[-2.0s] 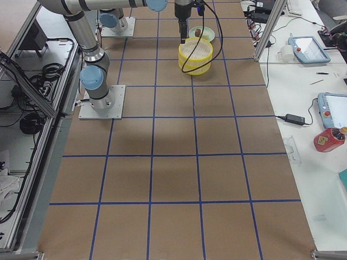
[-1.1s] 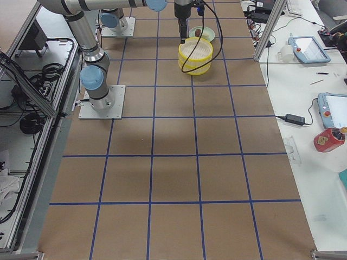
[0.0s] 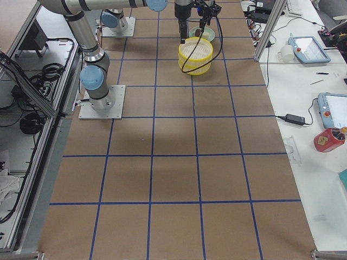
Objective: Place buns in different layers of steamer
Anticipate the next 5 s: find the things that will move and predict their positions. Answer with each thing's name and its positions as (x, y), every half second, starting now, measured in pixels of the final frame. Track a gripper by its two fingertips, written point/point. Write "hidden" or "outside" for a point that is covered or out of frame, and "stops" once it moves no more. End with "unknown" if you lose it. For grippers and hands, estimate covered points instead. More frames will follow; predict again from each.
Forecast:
small brown bun: (198, 33) (198, 33) (198, 33) (198, 33) (198, 32) (200, 28) (201, 25) hidden hidden hidden hidden
robot's left gripper: (207, 26)/(201, 32) (203, 31)/(198, 37) (204, 33)/(199, 39) (204, 35)/(200, 40) (204, 37)/(202, 39) (205, 32)/(204, 33) (203, 27)/(202, 28) (201, 26)/(200, 26) (201, 28)/(200, 28) (199, 30)/(199, 30) (200, 31)/(200, 31)
robot's right gripper: (181, 33)/(183, 43) (181, 33)/(183, 43) (181, 33)/(183, 43) (181, 33)/(183, 43) (181, 33)/(183, 43) (181, 33)/(183, 43) (181, 33)/(183, 43) (181, 33)/(183, 43) (183, 35)/(184, 45) (192, 42)/(194, 52) (196, 52)/(197, 61)

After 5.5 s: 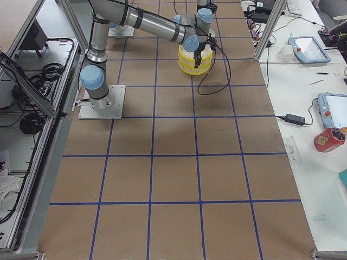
yellow steamer layer: (196, 53) (196, 51) (197, 50) (191, 45) (183, 39) (176, 34) (175, 33) (174, 33) (173, 33) (175, 34) (187, 38)
robot's left gripper: (201, 32)/(200, 32) (201, 32)/(200, 33) (201, 32)/(200, 33) (201, 32)/(201, 33) (201, 39)/(201, 39) (198, 47)/(198, 48) (197, 49)/(195, 52) (198, 47)/(194, 52) (197, 46)/(195, 51) (201, 36)/(198, 43) (204, 24)/(199, 31)
robot's right gripper: (194, 59)/(196, 68) (195, 63)/(195, 65) (197, 60)/(197, 61) (193, 55)/(193, 56) (186, 49)/(186, 50) (176, 45)/(176, 46) (174, 44)/(174, 45) (174, 44)/(174, 45) (174, 44)/(174, 45) (174, 45)/(174, 46) (187, 48)/(187, 49)

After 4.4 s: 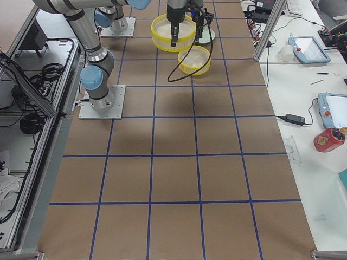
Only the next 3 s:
yellow steamer layer: (173, 33) (185, 37) (193, 42) (193, 48) (194, 52) stops
robot's left gripper: (200, 38)/(197, 45) (204, 25)/(200, 32) (202, 24)/(195, 30) (199, 27)/(193, 33) (199, 30)/(192, 35) (197, 33)/(194, 35) (199, 30)/(198, 31)
robot's right gripper: (174, 45)/(174, 46) (184, 47)/(184, 48) (196, 52)/(196, 53) (195, 57)/(195, 58) (195, 60)/(195, 61) stops

